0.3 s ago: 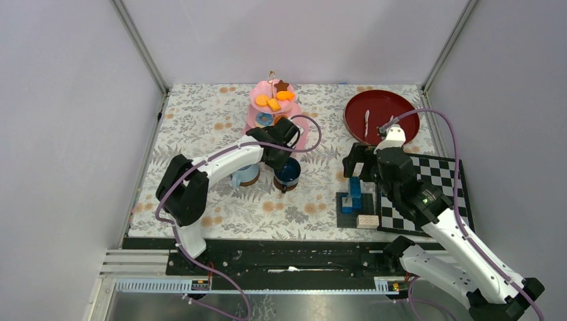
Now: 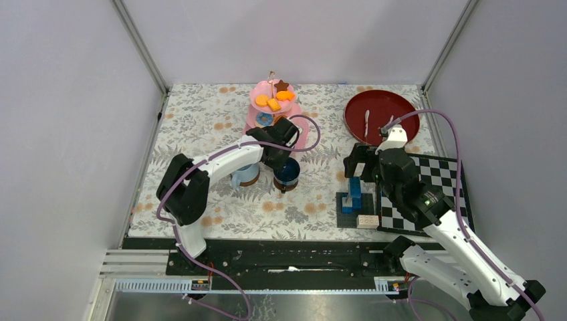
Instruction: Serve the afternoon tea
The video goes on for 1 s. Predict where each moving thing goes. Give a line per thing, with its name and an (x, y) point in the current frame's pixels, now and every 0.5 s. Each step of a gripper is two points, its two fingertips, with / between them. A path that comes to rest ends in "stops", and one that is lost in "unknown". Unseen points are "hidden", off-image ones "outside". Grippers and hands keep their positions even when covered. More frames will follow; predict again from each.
robot's left gripper: (276, 167)/(277, 167) (274, 169)/(277, 170) (269, 156)/(282, 162)

